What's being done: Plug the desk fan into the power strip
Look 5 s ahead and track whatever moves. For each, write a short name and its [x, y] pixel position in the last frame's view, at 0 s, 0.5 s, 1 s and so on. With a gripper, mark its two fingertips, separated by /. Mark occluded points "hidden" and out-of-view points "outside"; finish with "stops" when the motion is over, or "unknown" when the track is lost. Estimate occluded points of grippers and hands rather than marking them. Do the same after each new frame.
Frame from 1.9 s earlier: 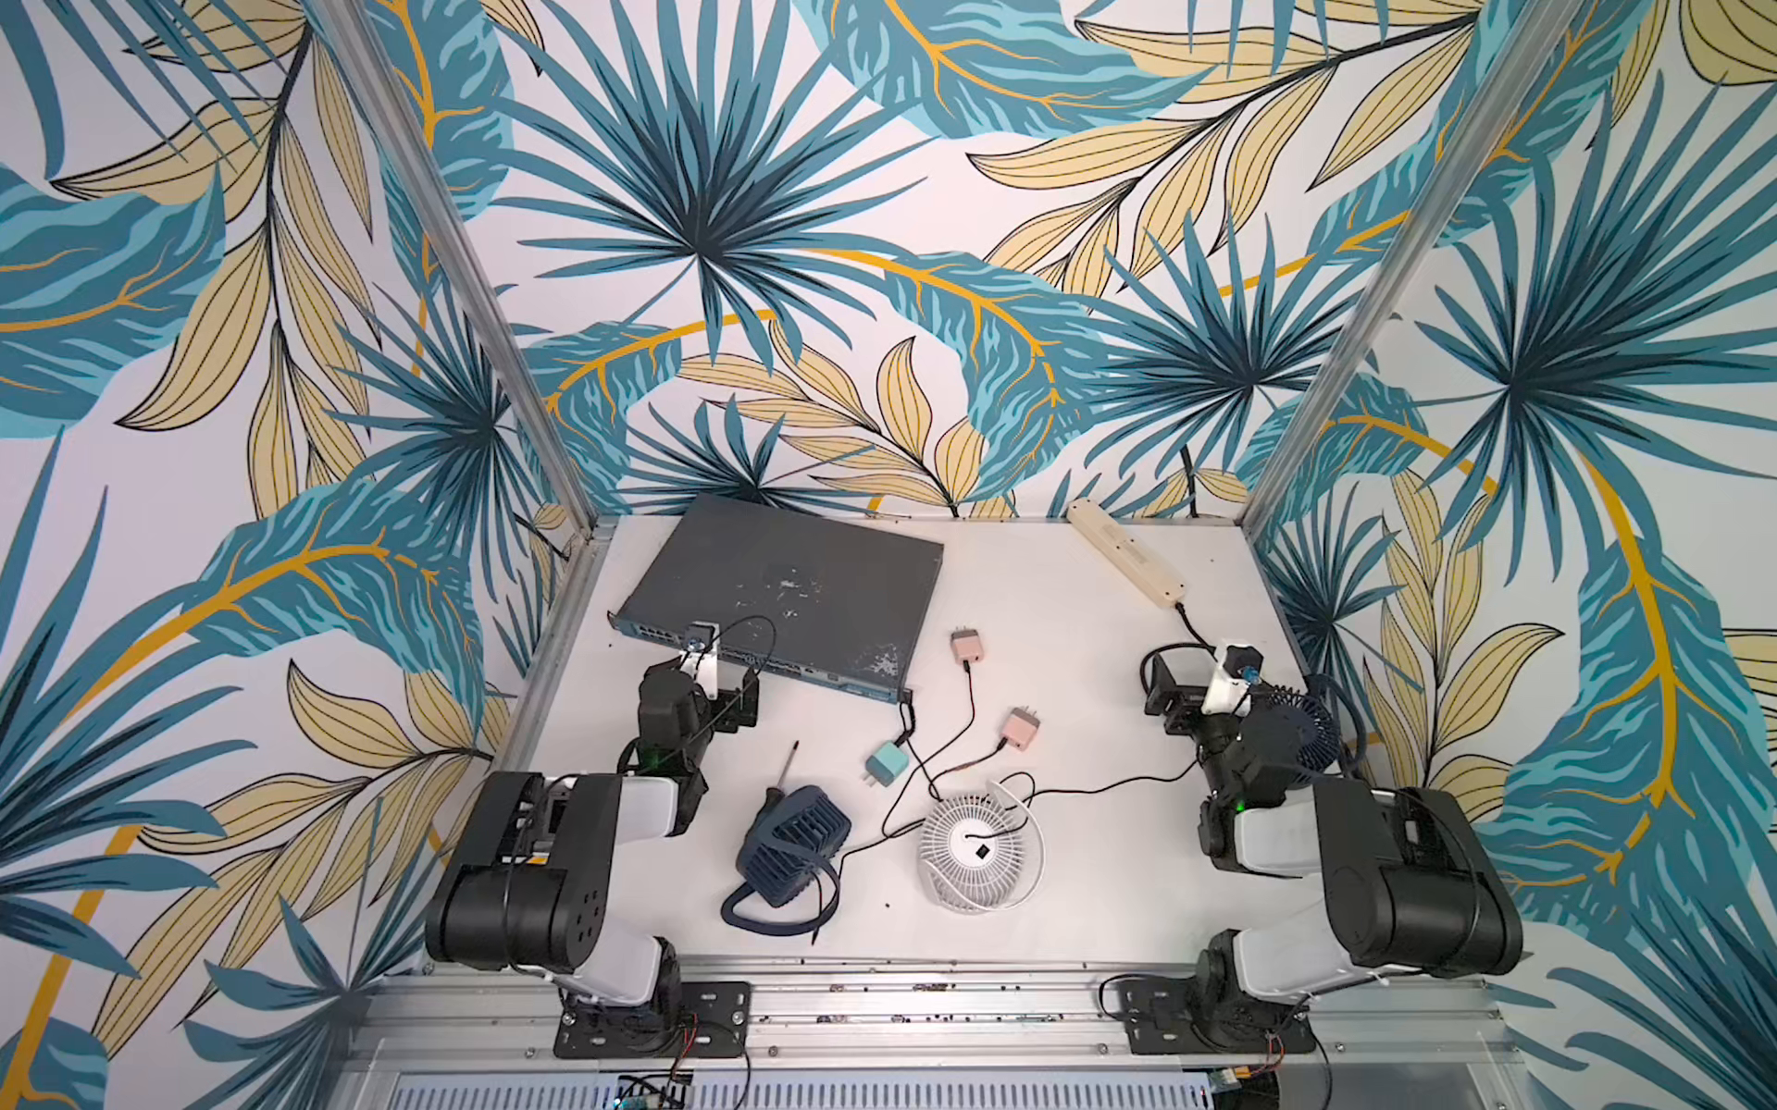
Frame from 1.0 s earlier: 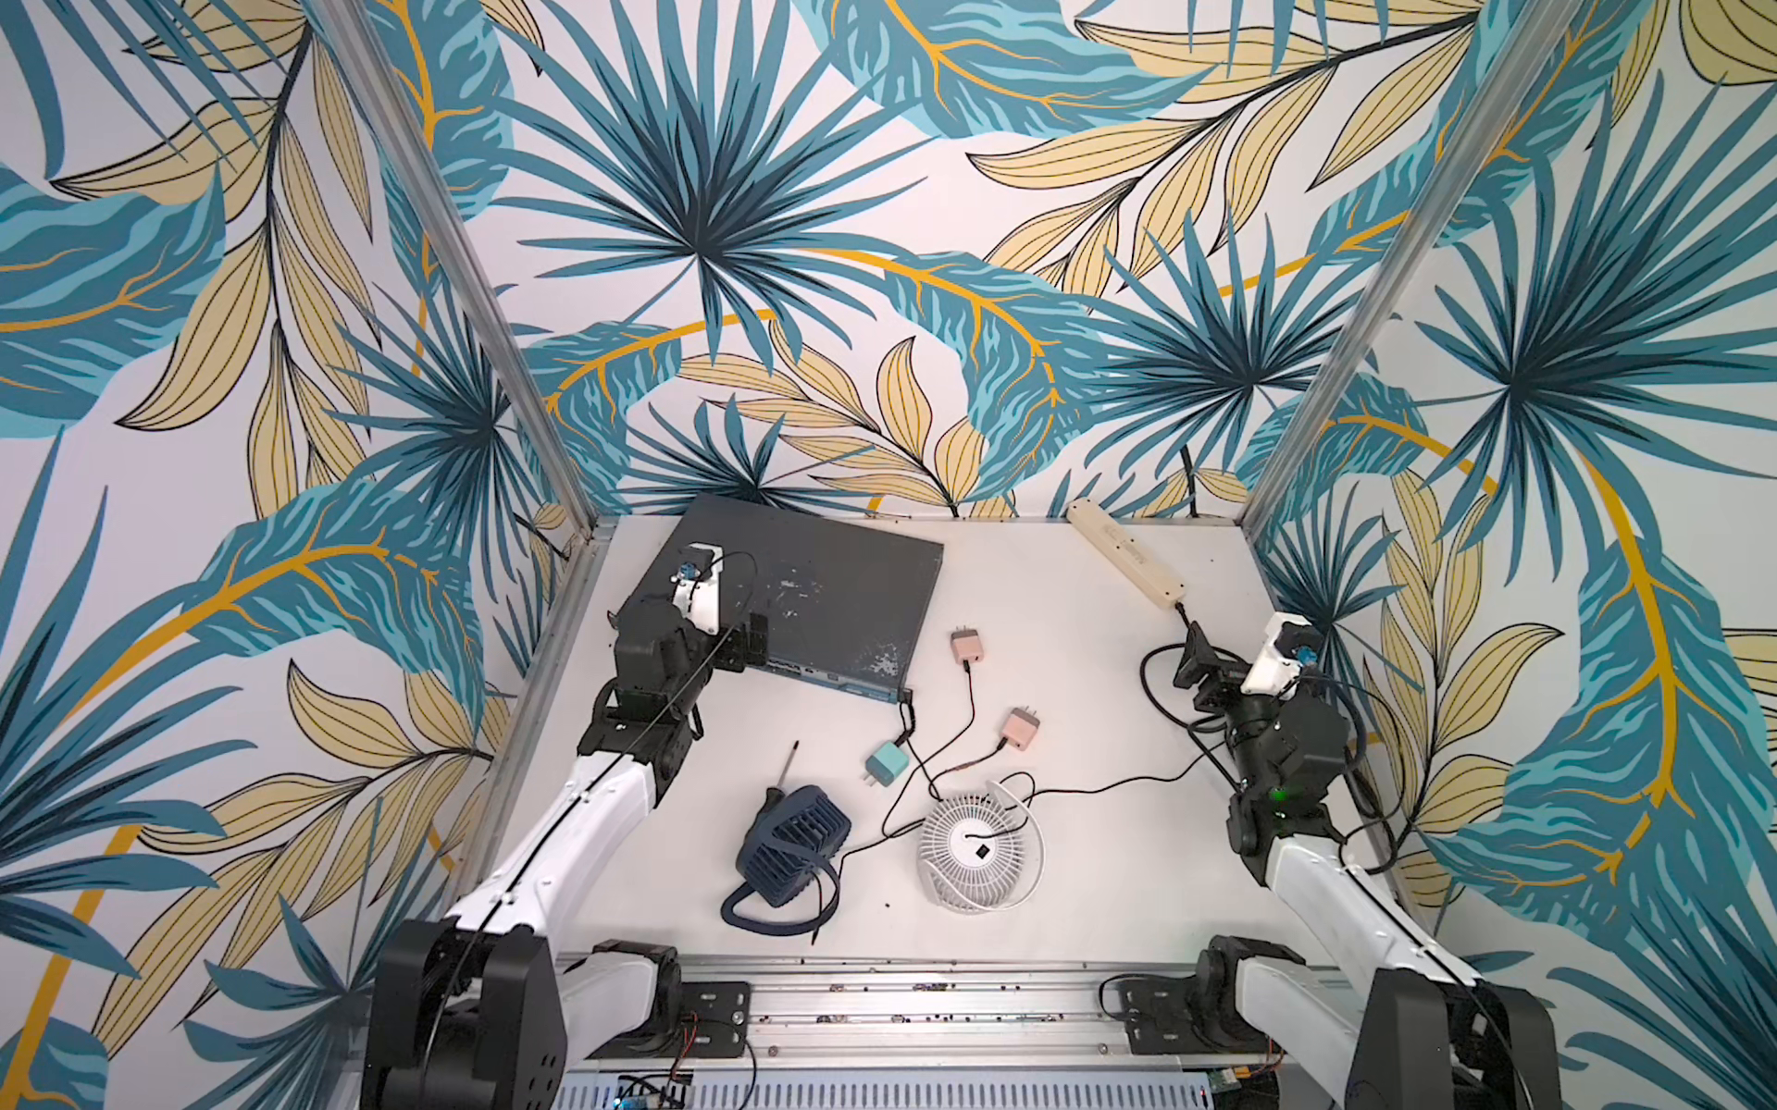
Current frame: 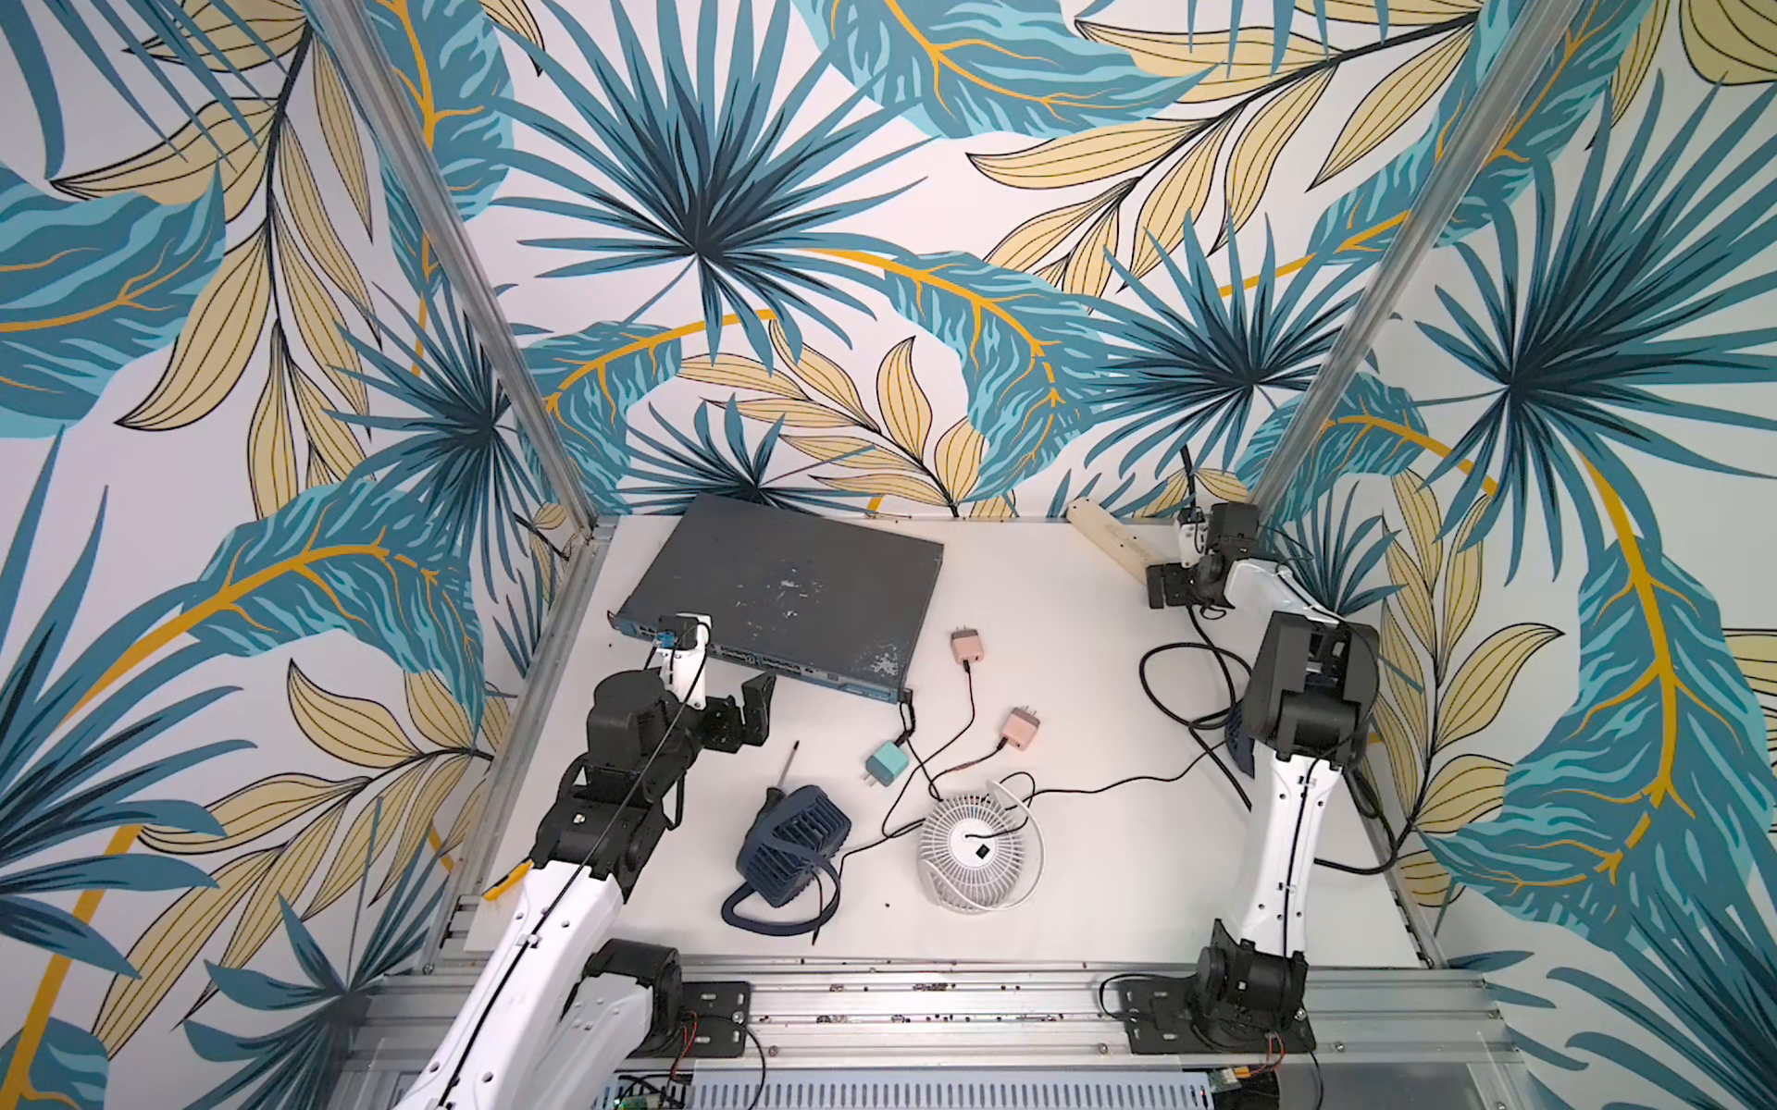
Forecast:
beige power strip with red sockets: [1124, 555] [1121, 555] [1109, 555] [1083, 544] [1066, 536] [1058, 541] [1058, 547] [1050, 576] [1057, 621] [1041, 666] [1041, 674]
robot's left gripper: [700, 666]/[773, 676] [711, 668]/[781, 677] [807, 620]/[860, 606] [990, 537]/[1031, 528] [1056, 554]/[1090, 552] [1059, 549]/[1094, 546] [1067, 550]/[1084, 551] [1057, 579]/[1081, 581] [1050, 617]/[1086, 612] [1026, 669]/[1059, 668] [1016, 670]/[1078, 674]
robot's right gripper: [1149, 589]/[1208, 584] [1135, 589]/[1161, 583] [1118, 604]/[1137, 609] [1102, 609]/[1105, 609] [1091, 610]/[1087, 606] [1088, 623]/[1080, 614] [1087, 628]/[1078, 618] [1088, 619]/[1086, 610] [1135, 620]/[1187, 646] [1151, 642]/[1210, 673] [1146, 651]/[1203, 683]

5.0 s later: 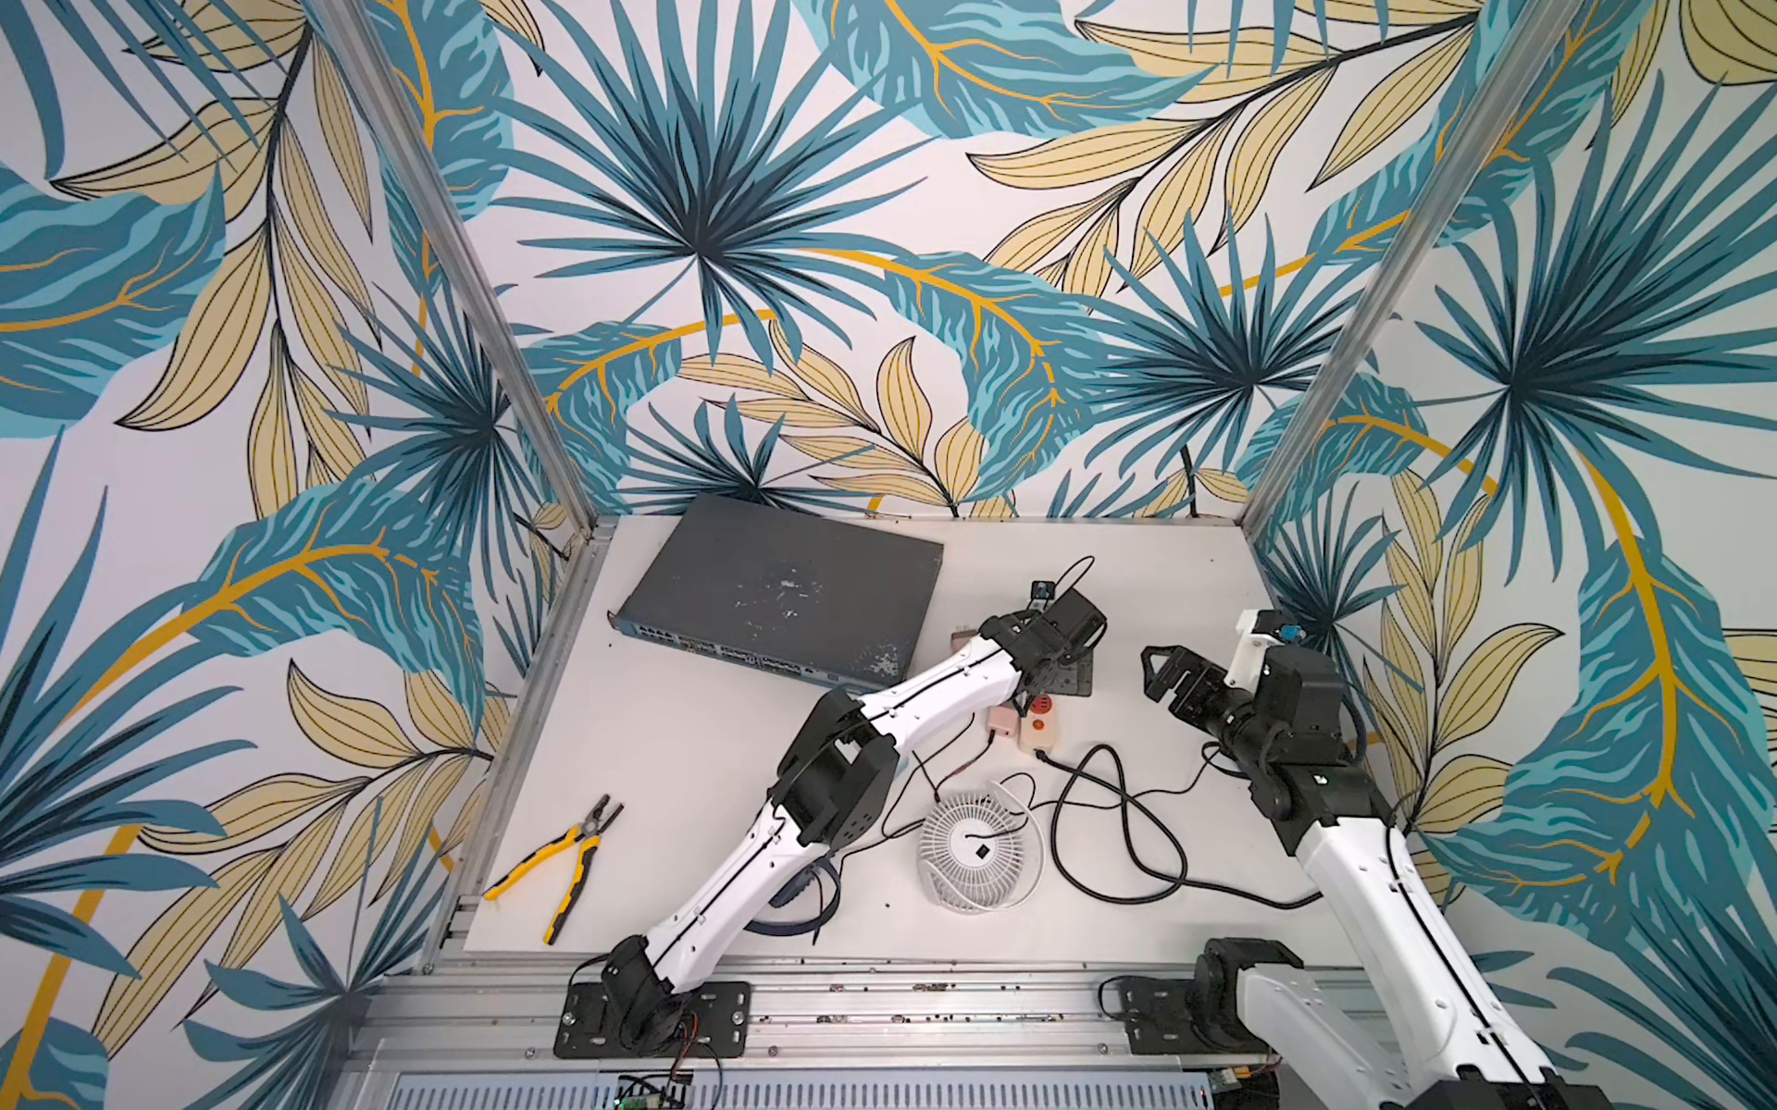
pink plug adapter: [1002, 719] [1002, 719] [1002, 719] [1002, 719] [1002, 719] [1002, 719] hidden hidden hidden [983, 624] [936, 620]
teal plug adapter: [886, 760] [886, 760] [886, 760] [886, 760] [886, 760] [886, 760] [886, 760] [919, 755] stops
robot's left gripper: [1016, 670]/[1078, 674] [983, 675]/[1034, 683] [989, 704]/[1028, 713] [980, 697]/[1017, 706] [987, 703]/[1021, 712] [988, 711]/[1022, 720] [1004, 642]/[1037, 641] [993, 622]/[1015, 602] [979, 621]/[998, 597] [968, 619]/[987, 596] [938, 623]/[957, 599]
robot's right gripper: [1146, 651]/[1203, 683] [1107, 670]/[1161, 692] [1092, 682]/[1146, 704] [1088, 688]/[1140, 711] [1087, 686]/[1139, 709] [1085, 686]/[1138, 708] [1075, 669]/[1122, 683] [1055, 660]/[1095, 645] [1020, 680]/[1057, 667] [989, 740]/[1016, 726] [1005, 748]/[1013, 744]

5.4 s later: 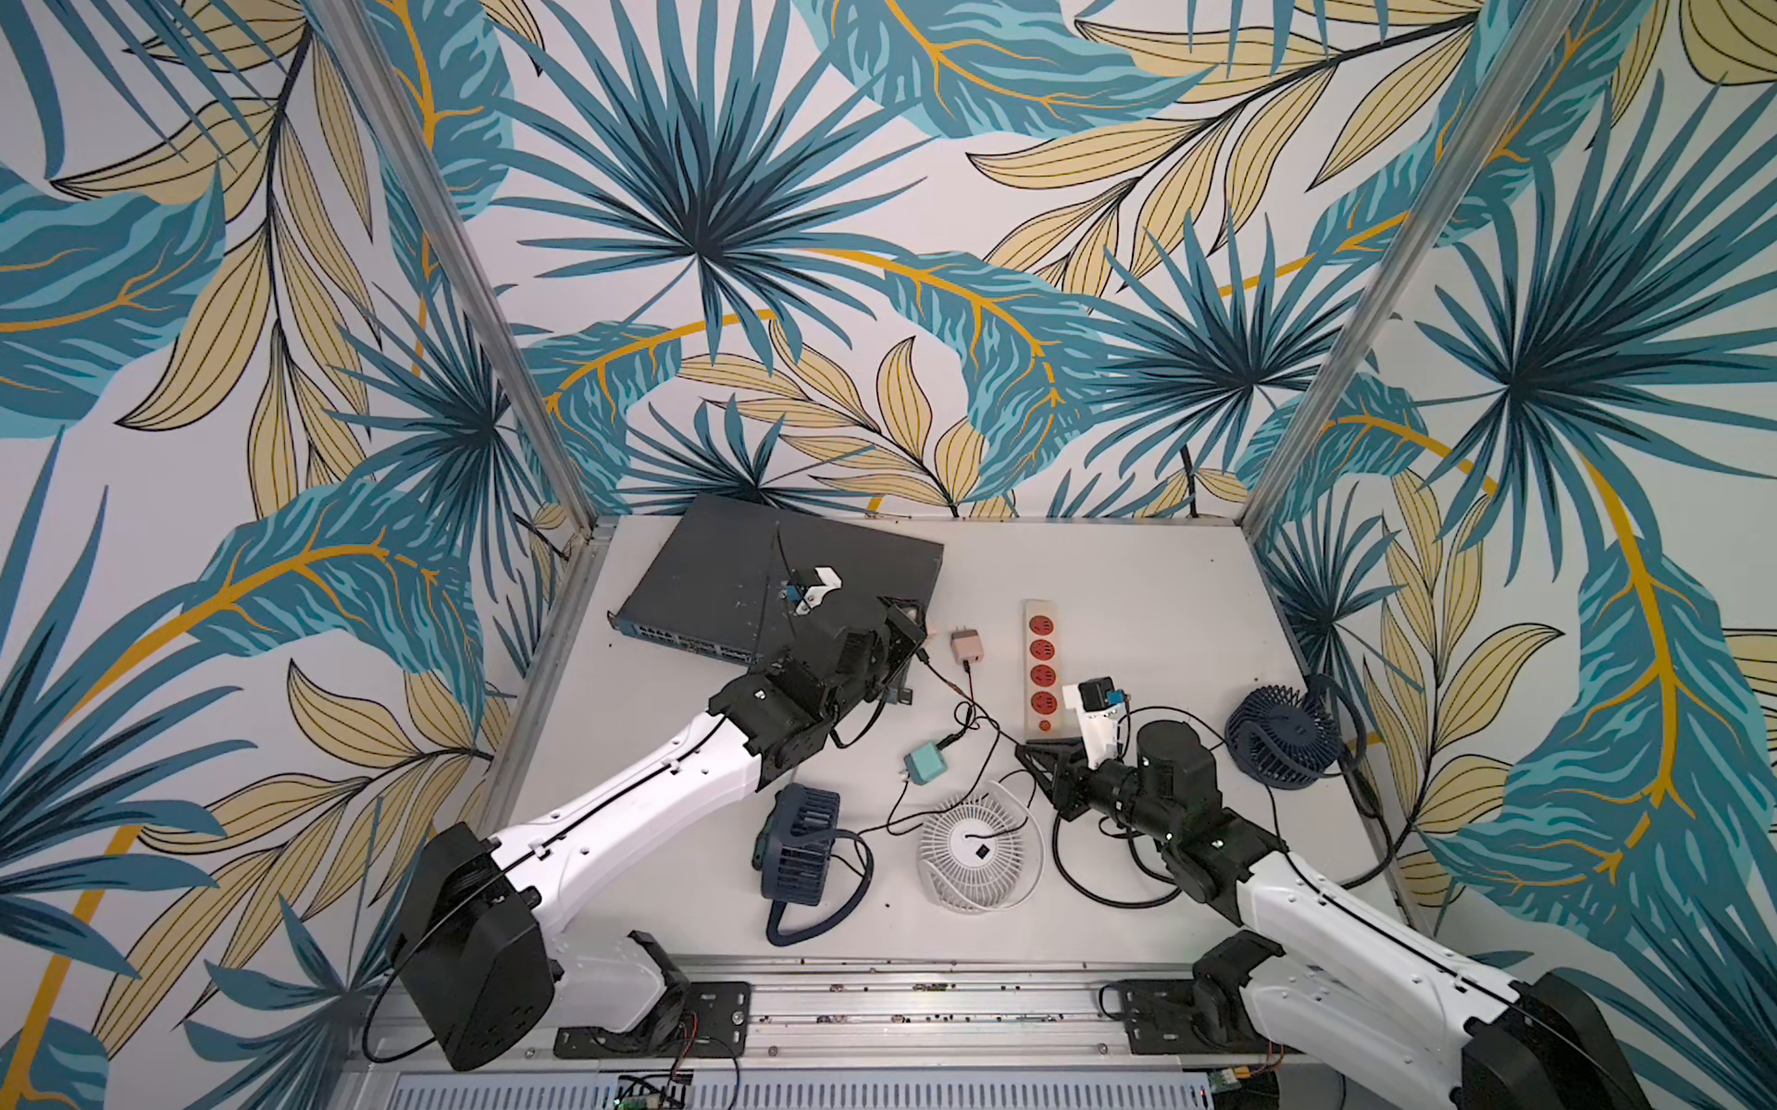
pink plug adapter: [902, 616] [913, 625] [931, 639] [945, 647] [950, 648] [950, 647] [994, 678] [1050, 701] [1059, 693] stops
robot's left gripper: [903, 631]/[922, 607] [903, 638]/[922, 614] [919, 650]/[939, 627] [935, 647]/[951, 622] [937, 653]/[950, 626] [936, 652]/[948, 625] [905, 678]/[958, 639] [931, 700]/[989, 701] [978, 699]/[1022, 705] [991, 708]/[1028, 713] [993, 710]/[1030, 714]
robot's right gripper: [1016, 751]/[1026, 746] [1015, 751]/[1024, 748] [992, 736]/[1012, 727] [958, 689]/[986, 671] [940, 658]/[967, 647] [941, 645]/[954, 642] [985, 680]/[1002, 682] [1048, 707]/[1066, 711] [1057, 688]/[1075, 690] stops

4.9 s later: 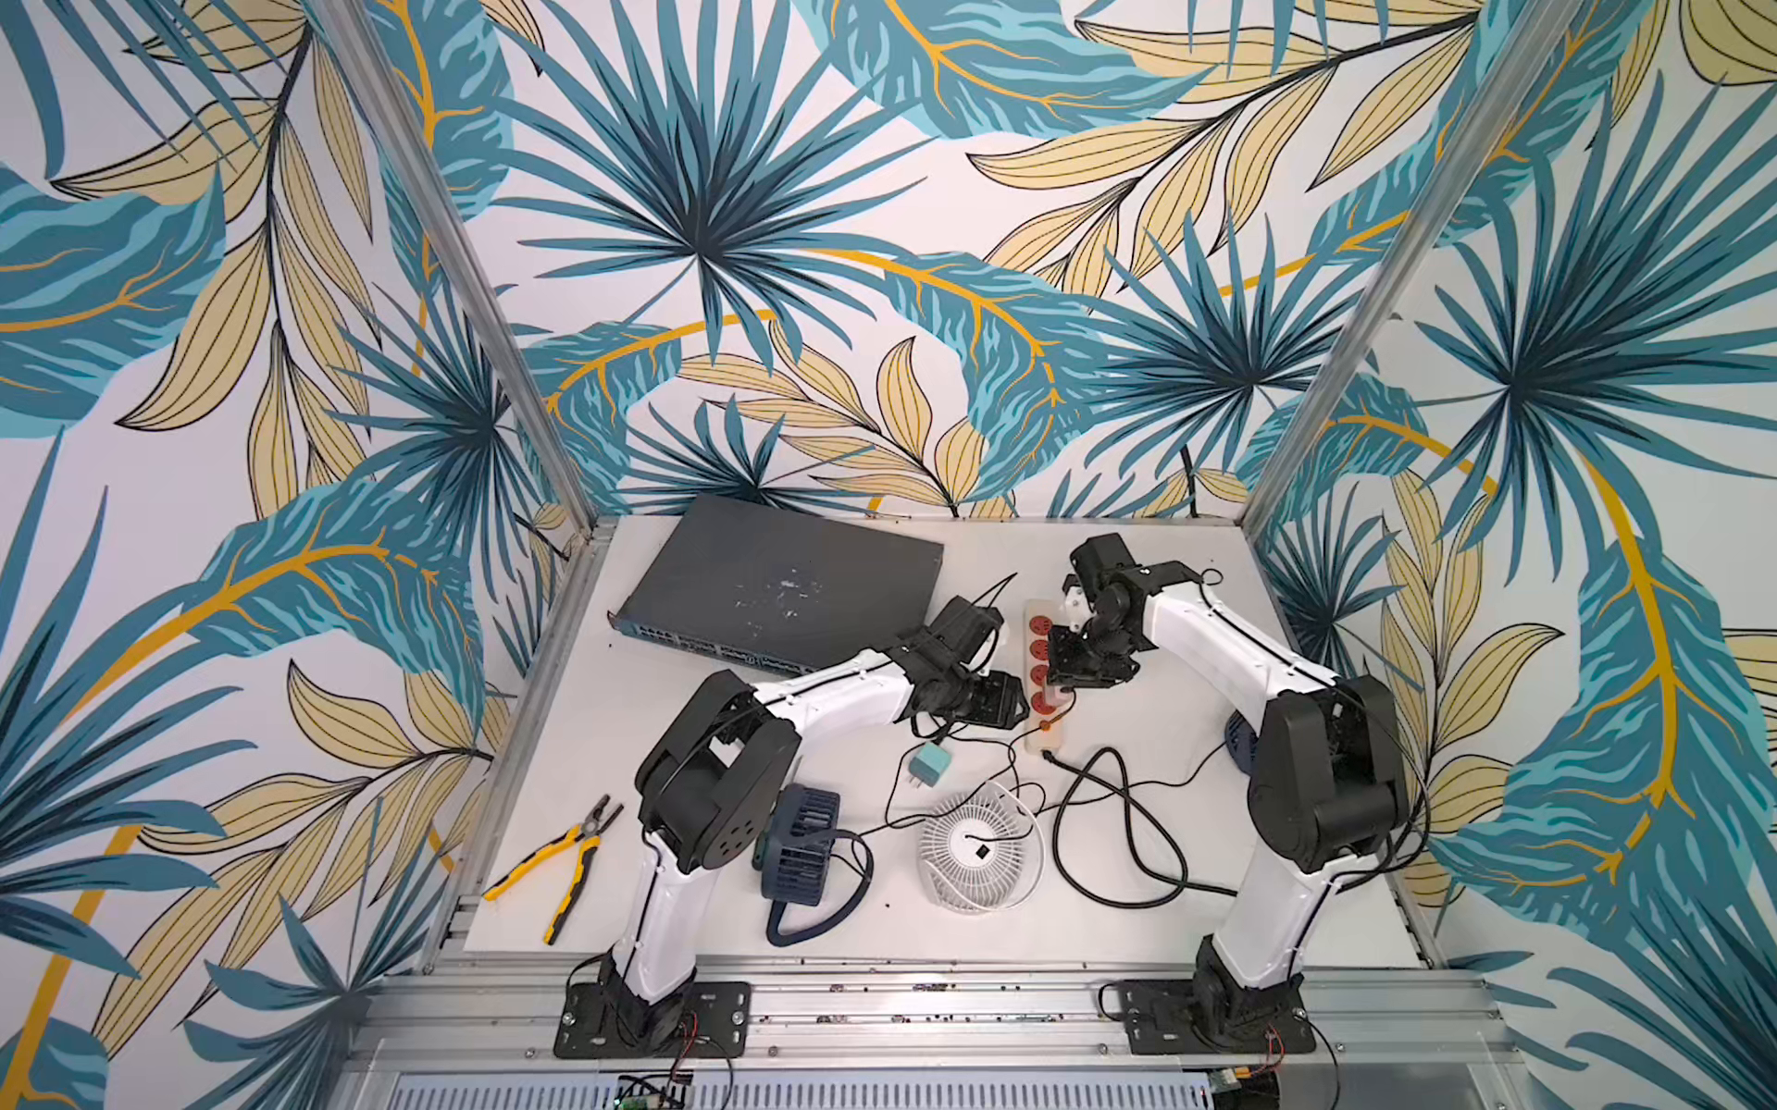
pink plug adapter: [1058, 685] [1059, 687] [1060, 688] [1061, 690] [1058, 691] [1057, 690] [1055, 688] [1055, 661] [1049, 643] stops
robot's left gripper: [992, 710]/[1029, 715] [994, 714]/[1029, 718] [997, 712]/[1032, 715] [999, 716]/[1032, 719] [999, 716]/[1031, 718] [998, 716]/[1031, 718] [997, 716]/[1030, 718] [984, 662]/[1034, 683] [1004, 642]/[1054, 675] [1016, 645]/[1052, 669] [1036, 655]/[1059, 675]
robot's right gripper: [1049, 681]/[1067, 682] [1049, 681]/[1067, 683] [1052, 683]/[1070, 685] [1053, 690]/[1071, 692] [1052, 690]/[1070, 692] [1048, 675]/[1067, 677] [1057, 671]/[1075, 674] [1055, 640]/[1073, 645] [1039, 635]/[1053, 642] stops

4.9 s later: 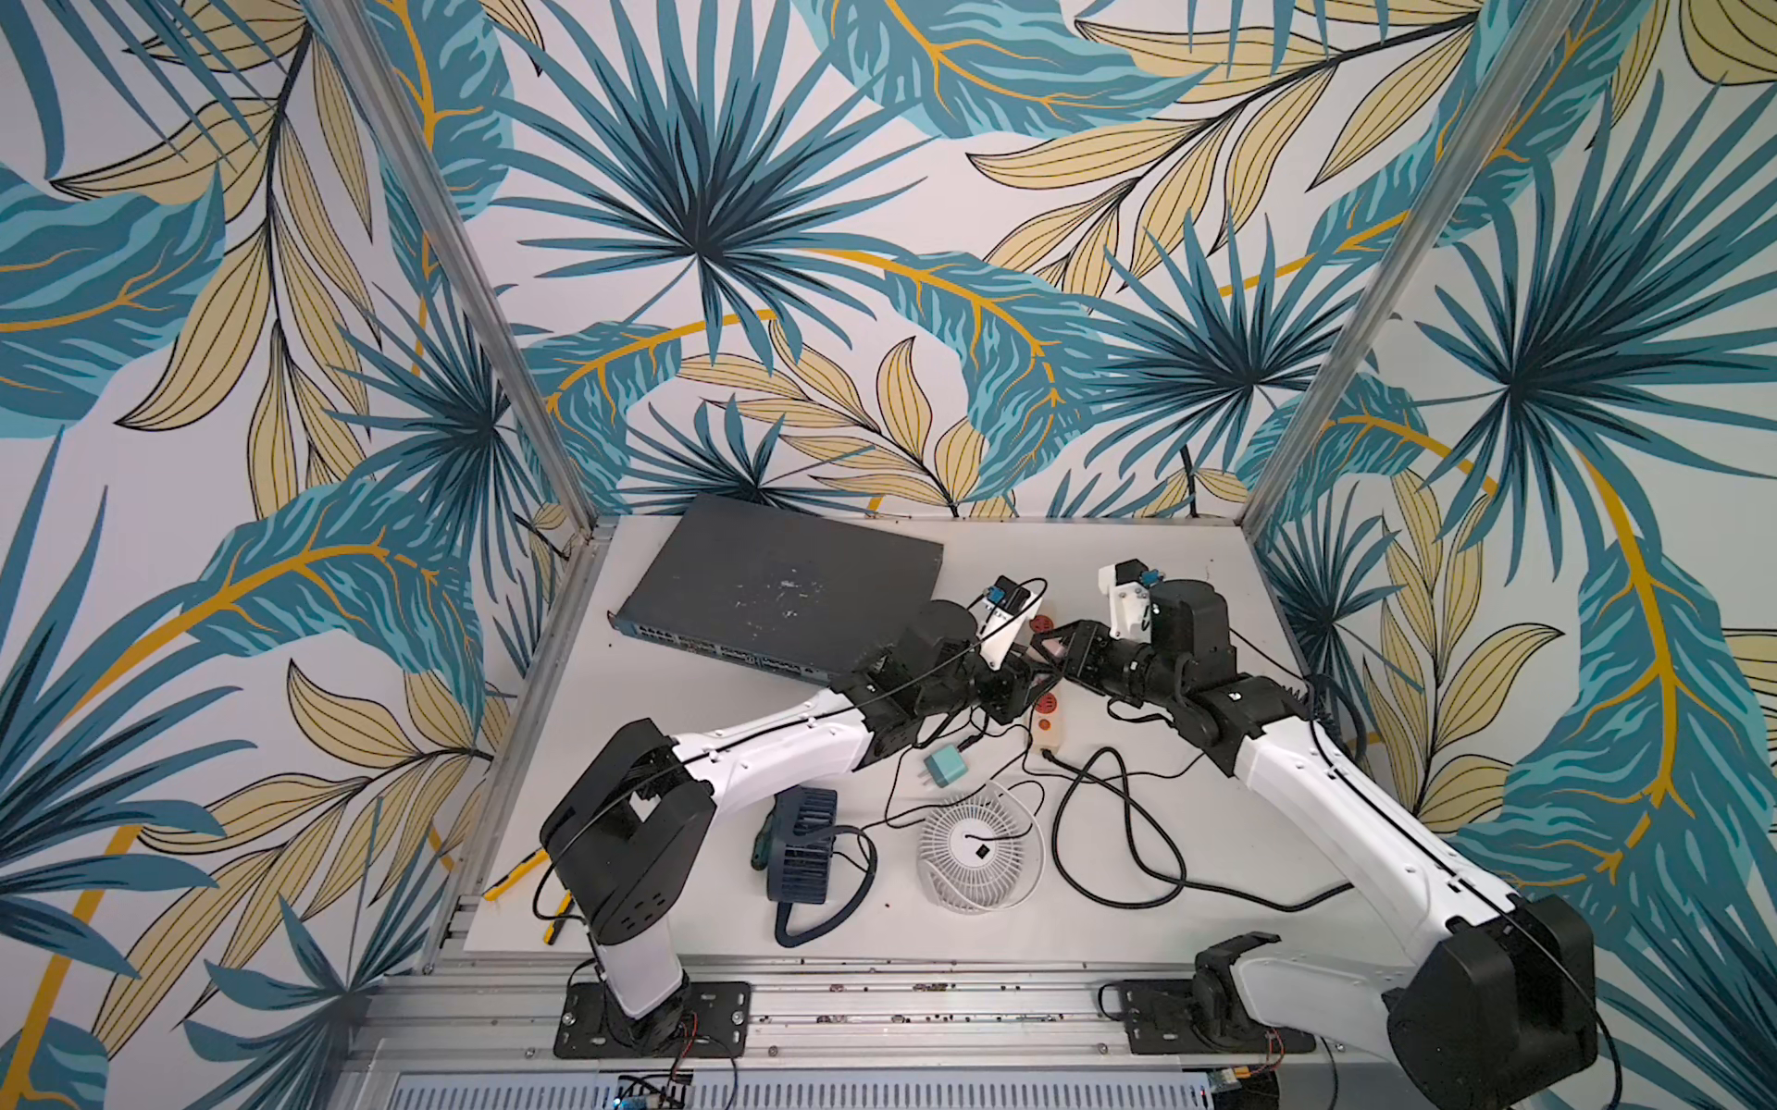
pink plug adapter: [1047, 644] [1049, 680] [1049, 698] [1061, 698] [1076, 697] [1071, 696] [1066, 693] [1062, 691] [1055, 691] stops
robot's left gripper: [1033, 656]/[1056, 673] [1035, 687]/[1051, 718] [1037, 695]/[1050, 729] [1027, 677]/[1053, 727] [998, 663]/[1041, 679] [1001, 692]/[1035, 699] [1004, 703]/[1035, 708] [1003, 711]/[1032, 716] [1002, 715]/[1030, 720] [992, 706]/[1021, 712] [932, 712]/[977, 732]
robot's right gripper: [1034, 640]/[1046, 647] [1029, 684]/[1064, 699] [1035, 701]/[1053, 709] [1047, 699]/[1060, 704] [1069, 690]/[1087, 695] [1058, 696]/[1075, 701] [1057, 688]/[1074, 693] [1055, 688]/[1072, 692] [1048, 692]/[1067, 694] [1043, 695]/[1062, 696] [1028, 695]/[1071, 700]

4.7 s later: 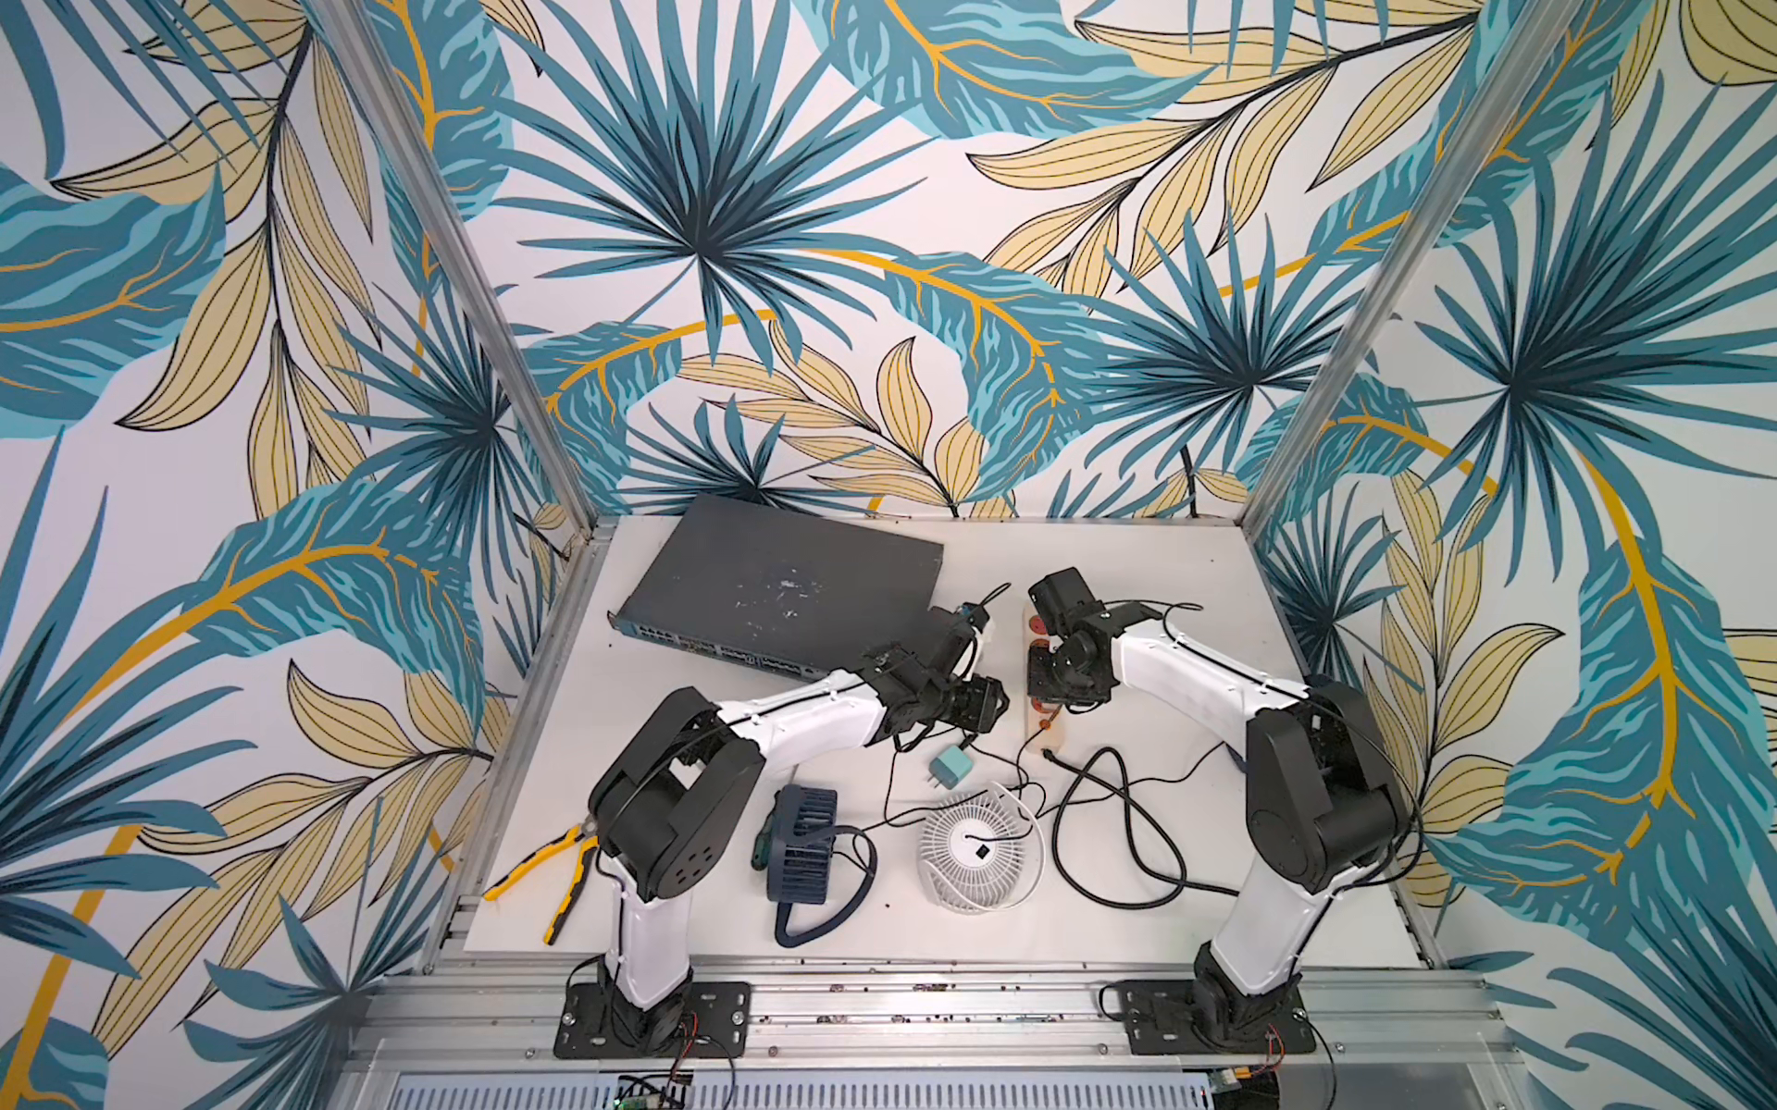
teal plug adapter: [950, 766] [950, 766] [951, 764] [965, 715] [988, 649] [1013, 679] [1023, 685] [1028, 718] [1033, 738] [1052, 702] [1072, 647]
robot's left gripper: [974, 696]/[1007, 706] [912, 733]/[957, 760] [932, 746]/[976, 781] [934, 745]/[957, 765] [968, 642]/[994, 667] [997, 684]/[1018, 710] [1006, 687]/[1026, 715] [1020, 717]/[1032, 751] [1027, 725]/[1037, 761] [1004, 681]/[1040, 738] [979, 697]/[1029, 721]
robot's right gripper: [1043, 695]/[1061, 696] [1023, 668]/[1086, 678] [1033, 682]/[1097, 695] [1053, 663]/[1116, 680] [1083, 647]/[1149, 669] [1074, 678]/[1133, 698] [1053, 700]/[1077, 719] [1042, 707]/[1059, 721] [1034, 727]/[1042, 734] [1045, 700]/[1054, 705] [1075, 632]/[1091, 639]

